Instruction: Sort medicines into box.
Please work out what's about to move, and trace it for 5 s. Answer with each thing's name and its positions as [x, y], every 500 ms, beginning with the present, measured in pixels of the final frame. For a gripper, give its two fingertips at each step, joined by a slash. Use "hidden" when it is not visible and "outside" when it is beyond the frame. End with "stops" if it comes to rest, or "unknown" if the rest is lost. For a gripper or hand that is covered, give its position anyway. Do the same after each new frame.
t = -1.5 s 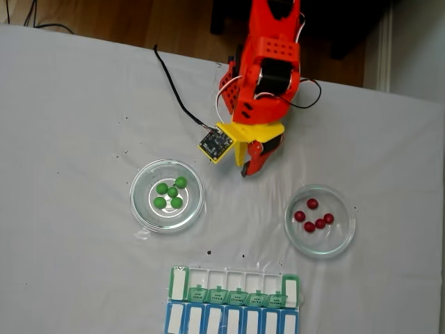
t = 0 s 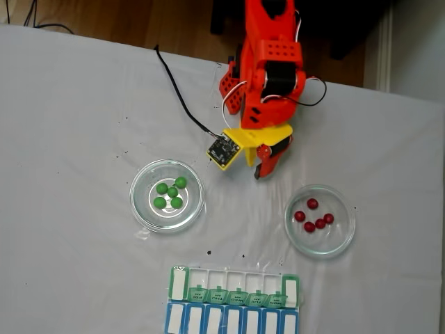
red and yellow gripper: [250, 166]/[257, 177] [251, 176]/[256, 187] [252, 186]/[256, 197] [259, 193]/[264, 205] [277, 192]/[283, 203] [298, 188]/[305, 198] [327, 182]/[336, 191] [331, 194]/[339, 202] [325, 199]/[334, 209] [321, 204]/[334, 218] [320, 210]/[338, 229]

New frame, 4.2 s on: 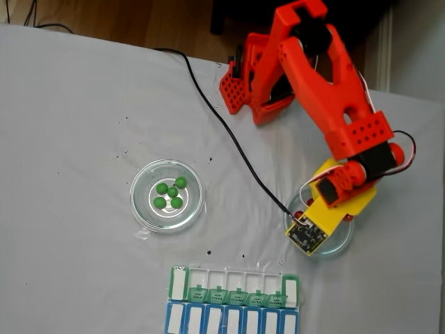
red and yellow gripper: [322, 201]/[331, 211] [320, 207]/[335, 222] [319, 212]/[339, 234] [317, 216]/[341, 241] [314, 215]/[331, 235] [313, 215]/[326, 230] [315, 215]/[328, 230] [314, 215]/[326, 229] [311, 217]/[322, 230] [306, 218]/[316, 231] [305, 219]/[314, 232]

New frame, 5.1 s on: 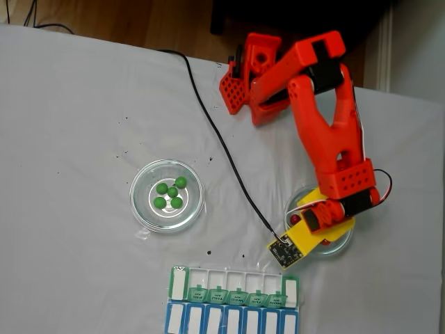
red and yellow gripper: [305, 219]/[314, 232] [306, 219]/[313, 231] [306, 219]/[313, 230] [306, 219]/[312, 229] [306, 219]/[312, 229] [305, 216]/[312, 226] [308, 218]/[314, 228] [300, 229]/[306, 239] [279, 250]/[284, 262] [273, 259]/[277, 270] [266, 268]/[270, 279]

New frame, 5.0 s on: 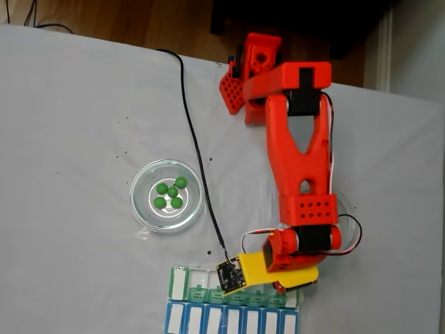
red and yellow gripper: [266, 268]/[270, 279] [268, 275]/[272, 286] [268, 276]/[272, 287] [268, 276]/[277, 301] [267, 266]/[273, 284] [278, 250]/[283, 265] [292, 234]/[298, 247] [305, 217]/[313, 230] [300, 213]/[307, 226] [296, 209]/[302, 222] [294, 207]/[300, 221]

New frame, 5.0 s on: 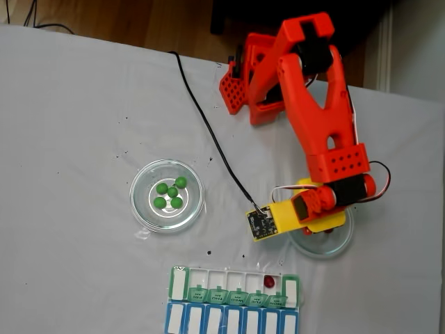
red and yellow gripper: [294, 207]/[300, 221] [293, 207]/[298, 221] [293, 208]/[298, 231] [295, 211]/[301, 231] [296, 212]/[302, 227] [296, 213]/[301, 227] [293, 213]/[298, 231] [291, 214]/[296, 233] [291, 215]/[296, 234] [291, 216]/[297, 233] [291, 215]/[296, 230]

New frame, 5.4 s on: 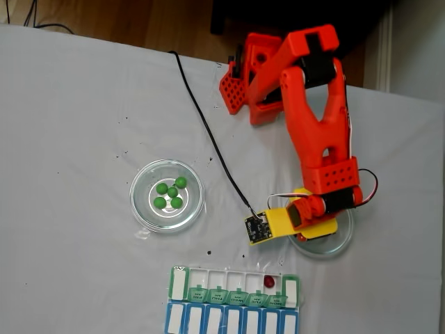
red and yellow gripper: [291, 215]/[295, 228] [291, 215]/[294, 227] [292, 211]/[296, 222] [295, 209]/[299, 219] [299, 211]/[305, 225] [300, 209]/[307, 223] [298, 212]/[305, 230] [294, 212]/[298, 232] stops

